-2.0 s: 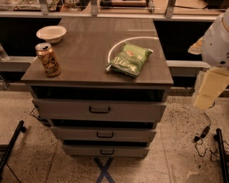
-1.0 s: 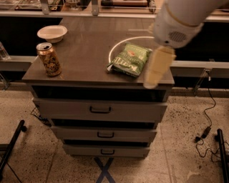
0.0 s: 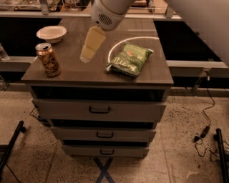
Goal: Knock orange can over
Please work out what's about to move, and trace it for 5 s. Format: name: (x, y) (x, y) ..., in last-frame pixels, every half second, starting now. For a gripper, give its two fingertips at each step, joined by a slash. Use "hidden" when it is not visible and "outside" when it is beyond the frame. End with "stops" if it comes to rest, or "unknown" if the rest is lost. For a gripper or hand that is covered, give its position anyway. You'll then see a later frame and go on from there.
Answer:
robot gripper: (84, 60)/(95, 17) (78, 59)/(89, 17) (72, 58)/(83, 18) (64, 58)/(77, 21) (58, 60)/(76, 26) (56, 62)/(77, 31) (55, 63)/(80, 34) (49, 66)/(74, 36) (43, 69)/(67, 38) (38, 70)/(63, 40) (38, 67)/(58, 42)

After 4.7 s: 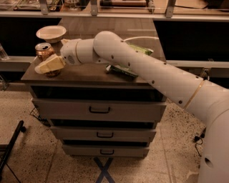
orange can: (48, 60) (49, 59) (50, 58) (50, 57) (54, 48) (57, 39) (56, 34) (61, 35) (78, 38) (90, 40) (89, 46)
robot gripper: (37, 70)/(62, 41) (38, 66)/(57, 43) (39, 61)/(52, 46) (40, 58)/(50, 47) (44, 50)/(53, 39) (47, 41)/(55, 30) (47, 37)/(54, 26) (52, 38)/(58, 28) (71, 43)/(75, 33) (84, 46)/(86, 35) (81, 52)/(83, 40)

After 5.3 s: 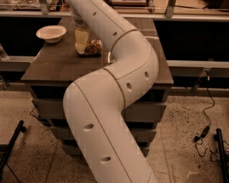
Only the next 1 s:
robot gripper: (81, 53)/(83, 41) (81, 47)/(84, 35) (85, 40)/(87, 28)

